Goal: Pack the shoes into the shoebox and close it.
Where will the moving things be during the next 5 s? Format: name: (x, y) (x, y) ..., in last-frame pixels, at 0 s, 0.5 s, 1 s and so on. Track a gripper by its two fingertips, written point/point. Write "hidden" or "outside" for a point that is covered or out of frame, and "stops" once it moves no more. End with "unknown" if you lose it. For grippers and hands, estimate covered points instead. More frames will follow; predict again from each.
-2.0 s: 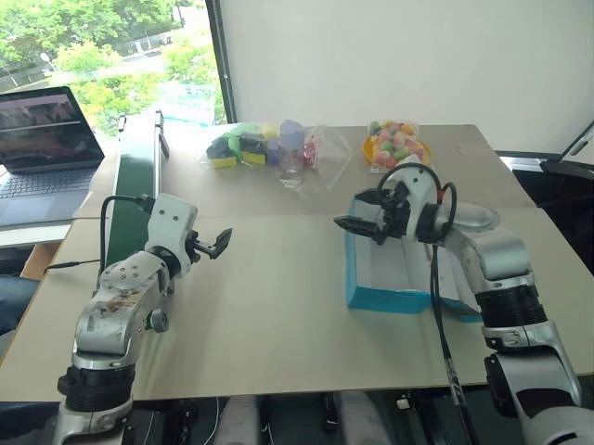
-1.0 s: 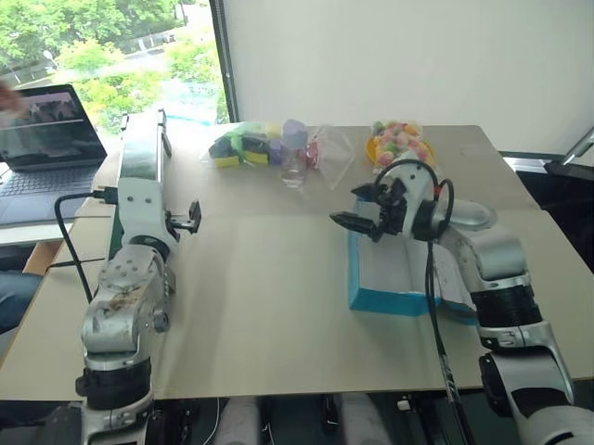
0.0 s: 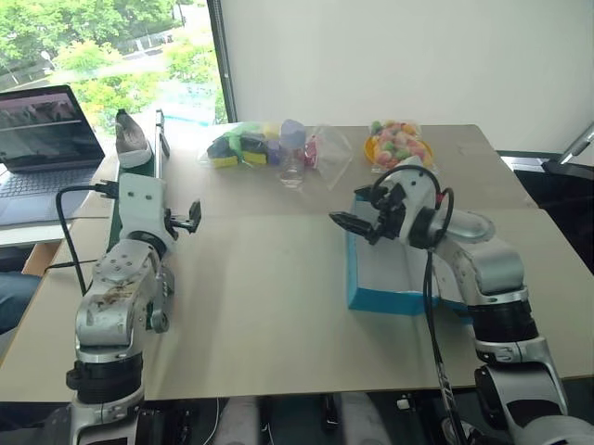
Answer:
gray shoe with white sole: (132, 141) (128, 165) (122, 194) (122, 232) (143, 231) (205, 187) (266, 142) (303, 151) (305, 147) (313, 137) (322, 153)
left gripper: (153, 197)/(199, 200) (117, 199)/(163, 201) (100, 221)/(147, 220) (108, 216)/(141, 216) (129, 212)/(142, 216) (193, 168)/(203, 172) (257, 123)/(265, 127) (294, 131)/(303, 133) (298, 125)/(306, 129) (304, 116)/(312, 118) (308, 131)/(316, 136)
right gripper: (329, 214)/(354, 191) (314, 224)/(333, 198) (303, 233)/(318, 203) (307, 239)/(323, 210) (313, 227)/(329, 200) (318, 187)/(333, 173) (324, 146)/(336, 146) (323, 133)/(334, 132) (321, 139)/(332, 137) (324, 143)/(335, 142) (329, 148)/(338, 147)

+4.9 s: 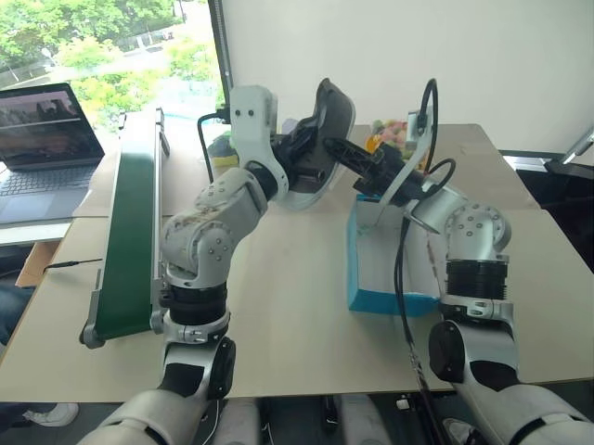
gray shoe with white sole: (316, 146) (349, 180) (383, 214) (401, 240) (397, 244) (391, 244) (386, 243) (386, 243) (382, 242) (383, 248) (393, 255)
left gripper: (308, 125)/(316, 129) (305, 152)/(315, 164) (302, 179)/(314, 199) (301, 199)/(313, 225) (298, 204)/(310, 231) (297, 205)/(309, 231) (296, 201)/(309, 227) (289, 194)/(303, 219) (289, 194)/(303, 218) (293, 194)/(308, 218) (299, 196)/(313, 221)
right gripper: (323, 142)/(332, 141) (354, 173)/(362, 170) (385, 204)/(391, 199) (399, 228)/(404, 222) (377, 240)/(384, 231) (370, 238)/(380, 212) (374, 213)/(383, 205) (371, 230)/(379, 223) (367, 245)/(373, 239) (387, 249)/(393, 244) (398, 259)/(404, 253)

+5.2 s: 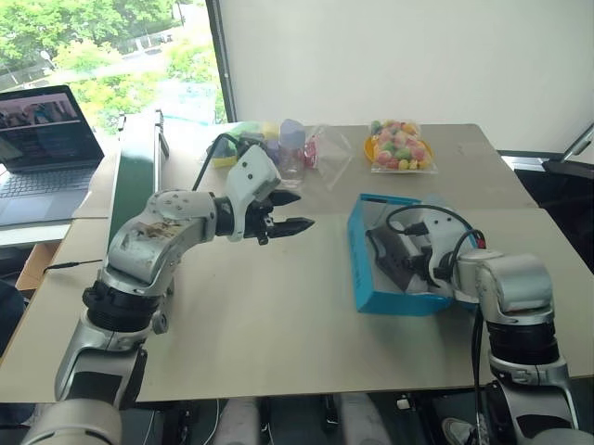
gray shoe with white sole: (397, 258) (407, 259) (409, 260) (409, 260) (409, 260) (409, 260) (409, 260) hidden hidden (409, 260) (409, 260)
gray shoe with white sole: hidden hidden hidden hidden (133, 126) (128, 148) (124, 174) (121, 204) (163, 184) (206, 163) (252, 164)
left gripper: (301, 197)/(315, 222) (297, 197)/(311, 221) (271, 197)/(291, 220) (219, 183)/(254, 208) (186, 182)/(227, 199) (136, 189)/(184, 193) (89, 200)/(139, 201) (84, 227)/(129, 225) (136, 203)/(174, 205) (188, 178)/(219, 184) (241, 179)/(265, 186)
right gripper: (403, 262)/(408, 257) (384, 238)/(395, 230) (347, 200)/(380, 184) (297, 199)/(319, 174) (278, 209)/(298, 182) (266, 213)/(286, 187) (252, 218)/(269, 189) (250, 221)/(266, 190) (257, 193)/(272, 174) (265, 165)/(278, 159) (287, 151)/(299, 148)

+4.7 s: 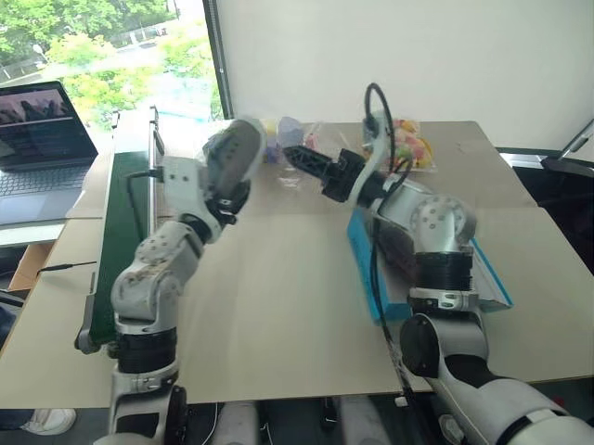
gray shoe with white sole: (232, 164) (265, 165) (297, 165) (337, 158) (387, 197) (394, 239) (390, 266) (393, 268) (394, 269) (389, 266) (384, 263)
left gripper: (221, 175)/(248, 182) (254, 182)/(277, 188) (287, 188)/(306, 195) (271, 197)/(298, 227) (278, 217)/(296, 253) (282, 223)/(297, 263) (287, 224)/(300, 265) (297, 220)/(310, 261) (318, 217)/(327, 259) (342, 214)/(349, 256) (335, 214)/(344, 256)
right gripper: (282, 150)/(294, 147) (291, 152)/(303, 148) (300, 154)/(311, 148) (340, 147)/(347, 142) (385, 184)/(390, 179) (386, 224)/(391, 219) (377, 246)/(386, 238) (380, 223)/(399, 212) (426, 224)/(441, 217) (485, 292)/(495, 290) (473, 315)/(480, 313)

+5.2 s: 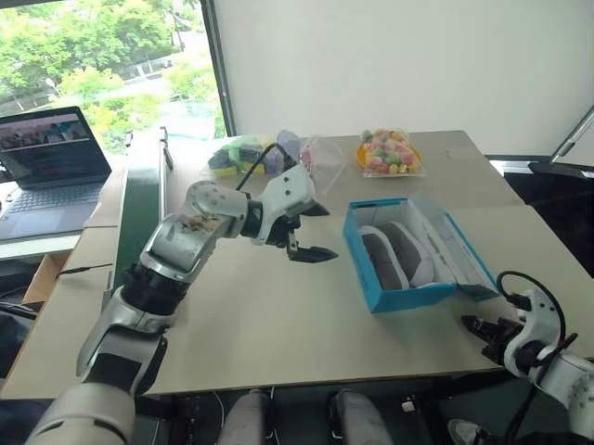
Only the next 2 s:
gray shoe with white sole: (406, 254) (415, 259) (420, 250) hidden hidden
gray shoe with white sole: (381, 261) (392, 265) (398, 262) hidden hidden
blue shoebox with hinged lid: (415, 253) (424, 257) (449, 239) (431, 246) (413, 252)
left gripper: (329, 214)/(339, 256) (319, 209)/(330, 249) (321, 208)/(333, 248) (317, 208)/(330, 248) (314, 209)/(328, 248)
right gripper: (461, 319)/(468, 316) (459, 304)/(468, 297) (485, 277)/(495, 271) (433, 251)/(442, 246) (381, 225)/(389, 221)

